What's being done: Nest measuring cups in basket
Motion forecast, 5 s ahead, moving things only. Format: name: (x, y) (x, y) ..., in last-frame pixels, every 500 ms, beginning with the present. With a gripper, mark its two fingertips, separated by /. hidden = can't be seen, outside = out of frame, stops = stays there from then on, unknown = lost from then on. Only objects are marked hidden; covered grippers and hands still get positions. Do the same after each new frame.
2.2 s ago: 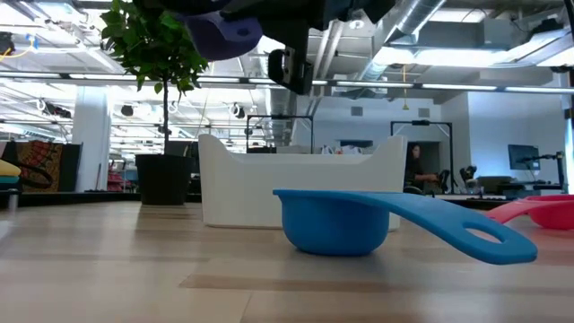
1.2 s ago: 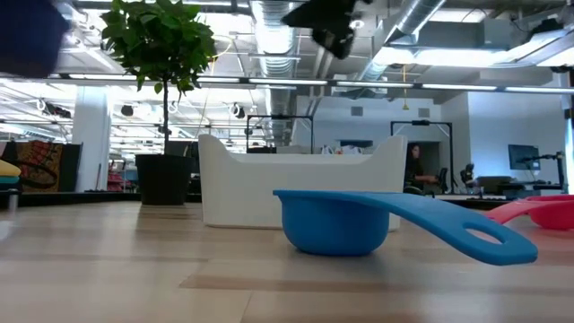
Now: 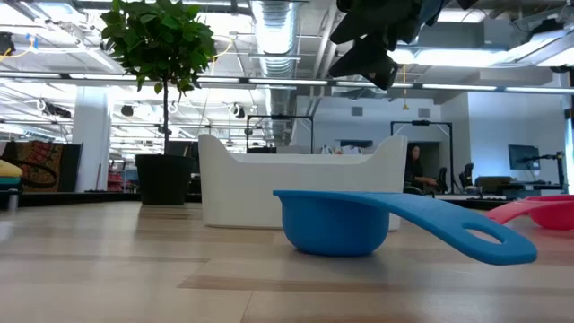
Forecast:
yellow measuring cup: (9, 169) (11, 168) (13, 168) (14, 168) (16, 168) (18, 168) (19, 168) (19, 168) (20, 168) (24, 168) (28, 168)
teal measuring cup: (9, 179) (11, 179) (13, 179) (14, 179) (16, 177) (18, 175) (19, 174) (19, 174) (20, 174) (23, 173) (27, 172)
robot's left gripper: outside outside outside outside outside outside (32, 80)/(32, 80) (23, 117)/(23, 117) outside (10, 181)/(10, 181) (50, 169)/(50, 169)
robot's right gripper: (336, 37)/(334, 73) (337, 35)/(336, 71) (336, 36)/(335, 71) (336, 37)/(335, 71) (345, 49)/(343, 80) (346, 54)/(345, 83) (299, 57)/(297, 85) (203, 79)/(205, 88) (160, 78)/(160, 79) (75, 102)/(75, 102) (15, 94)/(16, 95)

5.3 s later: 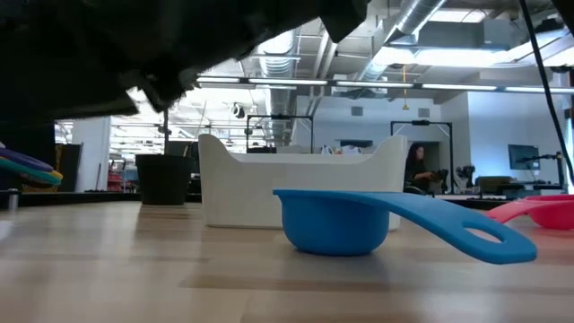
robot's left gripper: (52, 169)/(52, 169) (41, 176)/(41, 176) (30, 159)/(30, 159) (37, 157)/(37, 157) (146, 103)/(146, 103) (222, 107)/(222, 107) (294, 129)/(301, 127) (317, 155)/(323, 156) (317, 163)/(319, 163) (314, 164)/(315, 164) (313, 180)/(314, 180)
robot's right gripper: outside outside outside outside/(3, 147) outside/(154, 8) (317, 68)/(322, 75) (424, 77)/(428, 82) (446, 94)/(450, 96) (446, 94)/(450, 98) (426, 88)/(430, 93) (426, 120)/(429, 122)

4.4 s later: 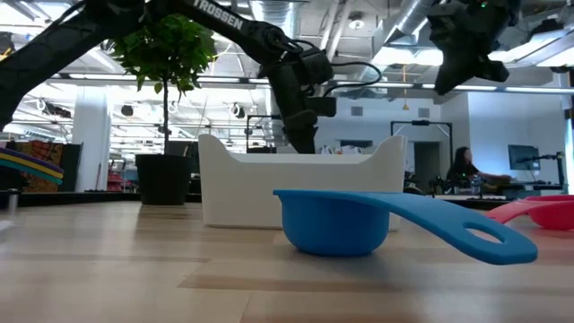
coral measuring cup: hidden hidden hidden hidden (318, 161) (301, 117) (226, 69) (112, 20) (196, 65) (248, 71) (263, 74)
robot's left gripper: (314, 164)/(316, 164) (312, 179)/(314, 179) (308, 191)/(308, 193) (306, 193)/(306, 193) (312, 154)/(312, 154) (299, 120)/(300, 120) (203, 60)/(203, 60) (66, 2)/(67, 2) (179, 66)/(180, 66) (252, 73)/(252, 73) (256, 79)/(256, 79)
robot's right gripper: (433, 91)/(437, 95) (427, 116)/(430, 119) (421, 108)/(427, 112) (422, 101)/(428, 106) (422, 104)/(427, 108) (415, 100)/(419, 104) (412, 100)/(415, 104) (404, 91)/(407, 96) (387, 36)/(391, 49) outside/(436, 12) (435, 20)/(448, 45)

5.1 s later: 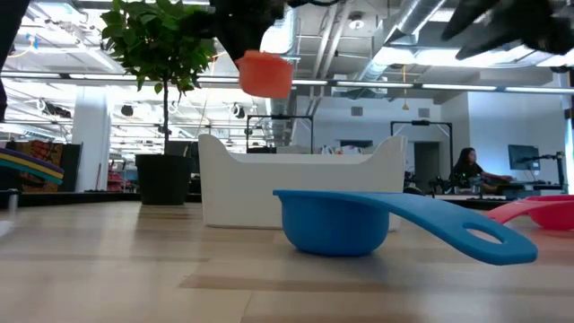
coral measuring cup: (265, 74) (282, 55) (293, 45) (294, 46) (296, 47) (303, 48) (310, 29) (314, 17) (258, 20) (164, 25) (69, 29)
robot's left gripper: (256, 76)/(256, 76) (266, 56)/(267, 56) (276, 49)/(276, 48) (275, 51)/(276, 51) (276, 50)/(277, 50) (288, 50)/(295, 47) (329, 36)/(332, 32) (331, 37)/(332, 33) (313, 49)/(313, 49) (168, 56)/(168, 56) (21, 44)/(21, 44)
robot's right gripper: (441, 40)/(454, 61) (427, 4)/(424, 38) outside/(357, 34) (338, 23)/(337, 59) (327, 19)/(326, 36) (356, 7)/(355, 8) outside outside outside (366, 47)/(368, 75) (364, 48)/(367, 77)

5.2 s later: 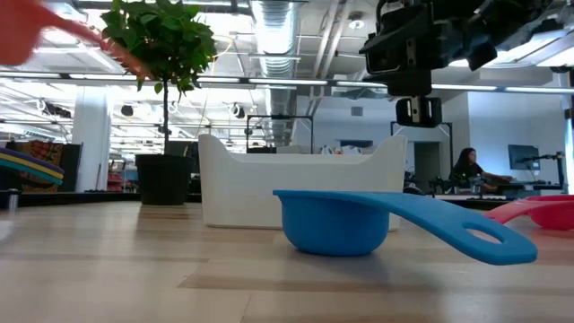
purple measuring cup: (29, 159) (29, 159) (31, 159) (36, 157) (41, 155) (40, 155) (30, 153) stops
coral measuring cup: (31, 31) (26, 123) (28, 157) (26, 170) (22, 178) (25, 168) (43, 118) (57, 52) (91, 18) (160, 7) (226, 7)
yellow measuring cup: (30, 164) (30, 164) (32, 165) (38, 163) (43, 161) (41, 161) (31, 159) stops
teal measuring cup: (29, 170) (29, 170) (31, 171) (37, 170) (42, 169) (39, 168) (29, 167) stops
robot's left gripper: outside outside outside outside outside outside outside outside (55, 16)/(57, 15) outside (218, 4)/(218, 4)
robot's right gripper: (362, 50)/(366, 78) (356, 53)/(361, 80) (359, 48)/(365, 77) (362, 61)/(368, 92) (359, 60)/(364, 91) (360, 59)/(365, 89) (360, 62)/(364, 88) (359, 63)/(363, 88) (343, 38)/(345, 63) outside outside/(306, 2)

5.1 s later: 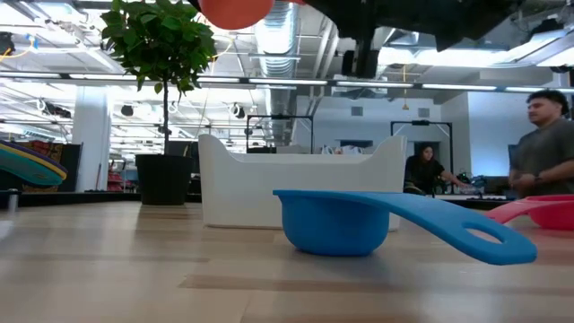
coral measuring cup: (239, 7) (249, 5) (248, 7) (178, 6) (55, 20) (39, 68) (49, 91) (45, 151) stops
robot's left gripper: (220, 6)/(221, 6) outside outside outside outside outside outside outside outside/(1, 97) (61, 122)/(56, 121) (75, 123)/(73, 118)
robot's right gripper: outside outside outside/(308, 1) (304, 16)/(306, 44) (309, 32)/(314, 71) (312, 32)/(319, 73) (314, 35)/(320, 76) (314, 36)/(321, 77) (318, 36)/(324, 77) (318, 35)/(324, 75) (328, 14)/(331, 55)

